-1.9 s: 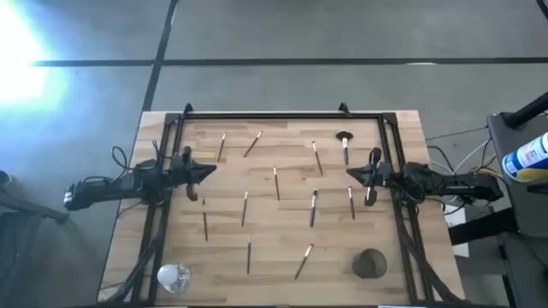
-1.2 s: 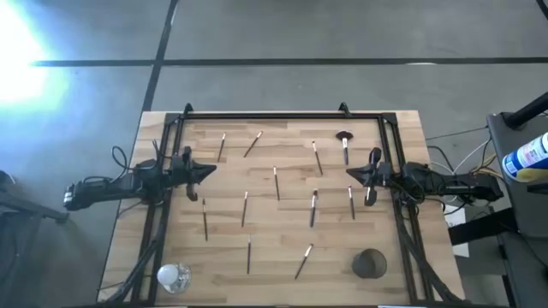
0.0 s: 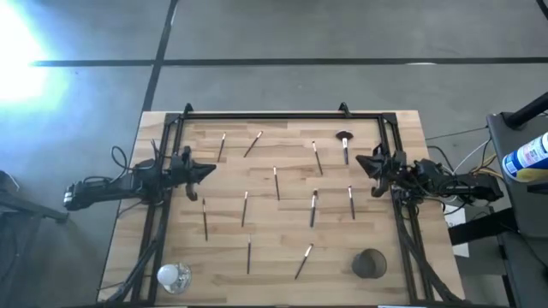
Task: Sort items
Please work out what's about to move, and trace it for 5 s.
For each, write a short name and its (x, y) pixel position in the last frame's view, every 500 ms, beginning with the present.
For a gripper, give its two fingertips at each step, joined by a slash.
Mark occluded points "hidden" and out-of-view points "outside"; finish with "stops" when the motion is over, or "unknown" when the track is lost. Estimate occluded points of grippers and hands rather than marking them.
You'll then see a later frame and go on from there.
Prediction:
robot's right gripper: (356, 157)/(356, 157) (340, 161)/(340, 160) (349, 189)/(349, 188) (349, 188)/(355, 187) (346, 189)/(348, 189) (340, 184)/(340, 184) (345, 190)/(345, 190) (359, 225)/(359, 225) (356, 241)/(356, 241) (353, 248)/(353, 248) (355, 249)/(356, 248)

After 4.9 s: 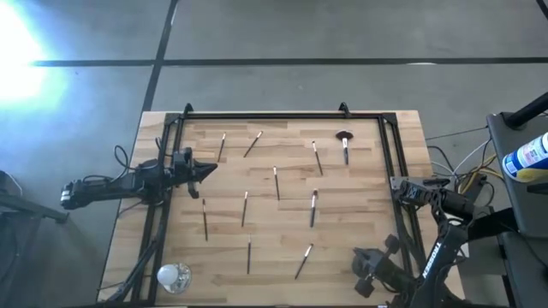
thin black makeup brush: (253, 144) (253, 144) (253, 144) (253, 144) (253, 144) (253, 144) (253, 144) (253, 144) (246, 145) (243, 156) (258, 165)
robot's left gripper: (218, 168)/(218, 168) (218, 168)/(218, 168) (218, 171)/(218, 171) (219, 171)/(219, 171) (224, 162)/(224, 162) (242, 154)/(242, 154) (254, 137)/(256, 139) (252, 138)/(256, 141) (248, 146)/(248, 146) (247, 153)/(247, 153) (261, 163)/(261, 163)
robot's right gripper: (355, 249)/(356, 248) (358, 249)/(358, 249) (345, 241)/(345, 241) (317, 225)/(317, 225) (306, 189)/(306, 189) (306, 184)/(306, 184) (307, 184)/(307, 184) (307, 184)/(307, 184) (307, 184)/(307, 184) (307, 184)/(307, 184) (301, 180)/(301, 179)

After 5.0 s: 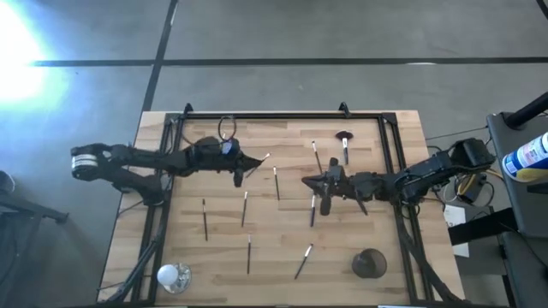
thin black makeup brush: (258, 165) (265, 169) (278, 198) (292, 227) (303, 251) (306, 258) (306, 259) (306, 259) (292, 244) (276, 230) (267, 225)
robot's left gripper: (261, 163)/(261, 163) (266, 166)/(266, 166) (266, 165)/(266, 165) (266, 166)/(266, 166) (260, 180)/(260, 180) (258, 200)/(258, 200) (256, 205)/(256, 206) (255, 205)/(255, 208) (254, 210)/(255, 214) (262, 221)/(261, 226) (262, 228)/(262, 233)
robot's right gripper: (301, 180)/(301, 179) (278, 171)/(280, 165) (268, 158)/(270, 153) (267, 164)/(267, 164) (289, 201)/(289, 201) (314, 235)/(313, 230) (318, 239)/(316, 235) (319, 239)/(317, 236) (314, 231)/(314, 230) (293, 214)/(293, 214) (286, 211)/(286, 211)

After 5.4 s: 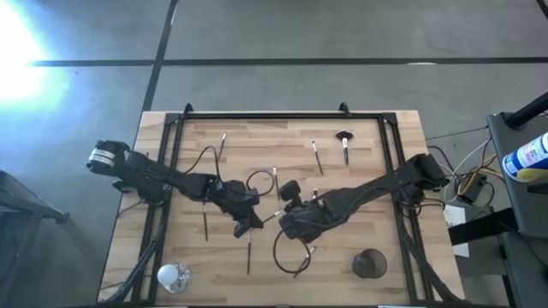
thin black makeup brush: (265, 222) (263, 198) (277, 195) (290, 197) (303, 200) (311, 201) hidden hidden hidden hidden hidden
robot's left gripper: (262, 226)/(262, 226) (264, 205)/(264, 205) (281, 202)/(281, 203) (289, 200)/(289, 200) (290, 199)/(289, 202) stops
robot's right gripper: (286, 210)/(286, 210) (293, 204)/(294, 198) (285, 192)/(287, 182) (283, 189)/(285, 181) (288, 188)/(288, 187) (325, 204)/(325, 203) (351, 232)/(351, 232) (358, 246)/(358, 246) (357, 246)/(357, 246) (358, 247)/(359, 247) (359, 249)/(362, 245)

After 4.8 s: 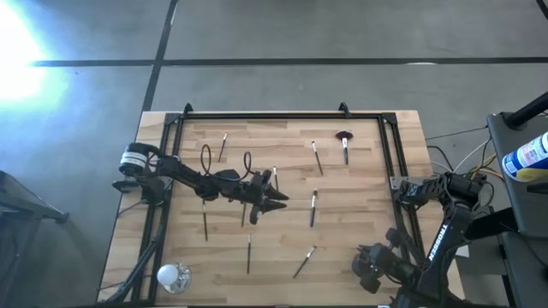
thin black makeup brush: (205, 220) (205, 220) (205, 220) (205, 220) (205, 220) (205, 220) (221, 212) (238, 204) (257, 201) (277, 206) (274, 210)
robot's left gripper: (288, 199)/(287, 205) (288, 200)/(287, 206) (286, 203)/(286, 205) (258, 196)/(258, 196) (208, 200)/(208, 200) (199, 202)/(204, 203) (203, 202)/(204, 202) (231, 186)/(231, 186) (259, 190)/(259, 190) (279, 199)/(279, 199) (282, 201)/(282, 201)
robot's right gripper: (359, 248)/(360, 247) (358, 249)/(359, 246) (308, 245)/(308, 245) (292, 213)/(292, 213) (294, 212)/(294, 211) (296, 215)/(296, 214) (296, 214)/(296, 214) (298, 213)/(298, 213) (297, 211)/(297, 211) (287, 212)/(287, 203) (280, 203)/(281, 194)

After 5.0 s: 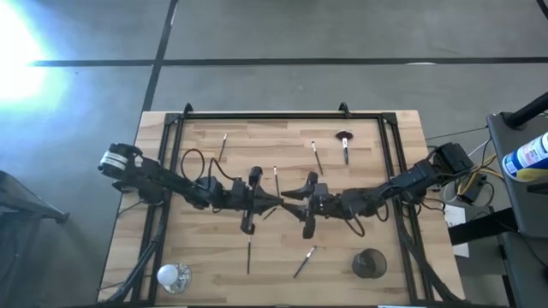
thin black makeup brush: (274, 210) (272, 210) (275, 206) (274, 206) (292, 211) (334, 229) (359, 247) (363, 254) hidden hidden (368, 261)
robot's left gripper: (282, 201)/(282, 201) (283, 199)/(283, 199) (283, 199)/(283, 199) (283, 198)/(283, 198) (271, 193)/(271, 195) (264, 193)/(264, 196) (264, 194)/(264, 197) (265, 195)/(264, 199) (260, 193)/(260, 194) (260, 189)/(260, 189) (257, 189)/(257, 189)
robot's right gripper: (280, 203)/(281, 194) (278, 203)/(278, 197) (283, 207)/(284, 196) (271, 209)/(272, 202) (285, 210)/(285, 209) (337, 228)/(337, 227) (367, 256)/(367, 256) (367, 258)/(367, 258) (368, 259)/(369, 257) (360, 259)/(361, 256) (320, 196)/(320, 196)

